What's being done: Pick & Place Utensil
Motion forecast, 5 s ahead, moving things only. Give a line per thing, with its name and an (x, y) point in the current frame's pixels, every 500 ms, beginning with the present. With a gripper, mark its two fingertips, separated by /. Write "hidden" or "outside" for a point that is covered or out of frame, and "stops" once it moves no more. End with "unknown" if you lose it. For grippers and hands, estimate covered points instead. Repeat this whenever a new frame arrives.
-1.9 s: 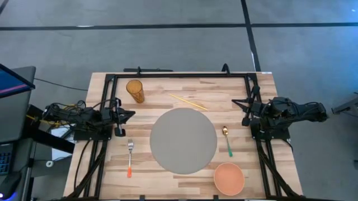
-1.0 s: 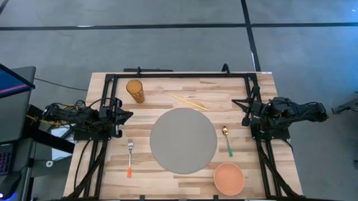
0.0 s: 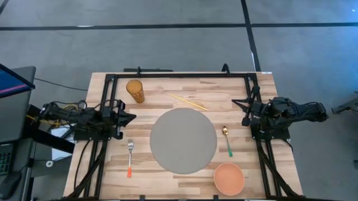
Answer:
robot's left gripper: (137, 116)/(136, 117) (141, 117)/(141, 118) (147, 115)/(147, 120) stops
robot's right gripper: (232, 100)/(232, 100) (232, 100)/(232, 100) (232, 100)/(232, 100) (231, 102)/(231, 102) (232, 101)/(232, 101) (232, 108)/(232, 108) (216, 125)/(216, 123) (215, 149)/(215, 141) (223, 168)/(224, 161) stops

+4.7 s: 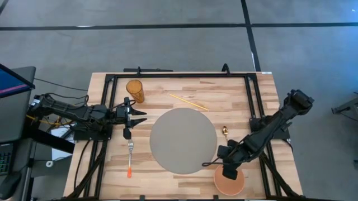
orange bowl: (229, 179) (227, 178) (205, 158) (187, 143) (184, 143) stops
robot's left gripper: (147, 114)/(147, 118) (147, 114)/(147, 118) (147, 114)/(147, 118) (147, 114)/(147, 118) (147, 114)/(147, 118) (147, 114)/(147, 118) (147, 114)/(147, 118) (147, 116)/(147, 121) (155, 120)/(155, 125) (137, 146)/(139, 148) (122, 159)/(125, 161)
robot's right gripper: (223, 168)/(225, 161) (225, 166)/(225, 165) (202, 140)/(202, 140) (189, 134)/(189, 134) (186, 134)/(186, 133) (185, 133)/(186, 131) (186, 132)/(187, 130) (189, 126)/(189, 124) (197, 123)/(197, 120) (203, 113)/(202, 110) (201, 113)/(201, 110)

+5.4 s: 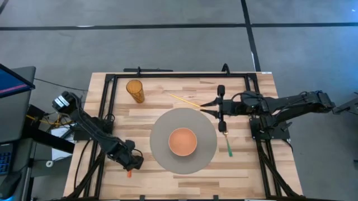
fork with orange handle: (130, 158) (137, 155) (143, 151) (155, 150) (164, 151) (167, 147) (168, 144) (168, 144) (168, 145) (178, 149) (178, 149)
robot's left gripper: (128, 162)/(132, 164) (128, 163)/(132, 165) (137, 160)/(137, 160) (152, 150)/(152, 150) (161, 157)/(161, 158) (163, 150)/(163, 150) (164, 147)/(164, 147) (164, 148)/(165, 148) (165, 147)/(165, 147) (165, 147)/(168, 146) (167, 138)/(166, 140)

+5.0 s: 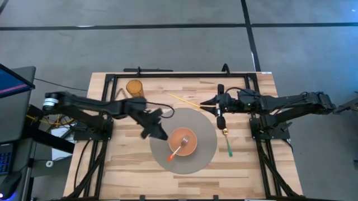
robot's left gripper: (167, 138)/(166, 140) (152, 137)/(149, 140) (147, 137)/(145, 141) (148, 136)/(146, 140) (149, 135)/(146, 139) (150, 132)/(148, 136) stops
robot's right gripper: (200, 107)/(200, 105) (195, 121)/(194, 118) (194, 117)/(194, 114) (206, 130)/(207, 125) (226, 141)/(230, 138) (224, 149)/(228, 147) (225, 149)/(230, 146) (227, 149)/(232, 147) (228, 146)/(229, 146) (223, 141)/(223, 141) (223, 143)/(226, 141)

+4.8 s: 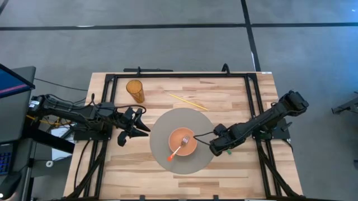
gold spoon with green handle: (223, 140) (224, 140) (220, 139) (213, 138) (200, 138) (197, 135) hidden hidden (197, 141) (197, 143) (191, 143)
robot's right gripper: (221, 143)/(223, 141) (223, 144)/(227, 141) (225, 141)/(225, 141) (212, 136)/(212, 136) (200, 138)/(200, 138) (198, 135)/(198, 135) (193, 137)/(193, 137) (193, 138)/(193, 138) (199, 142)/(199, 142) (199, 145)/(199, 145) (194, 142)/(195, 141)

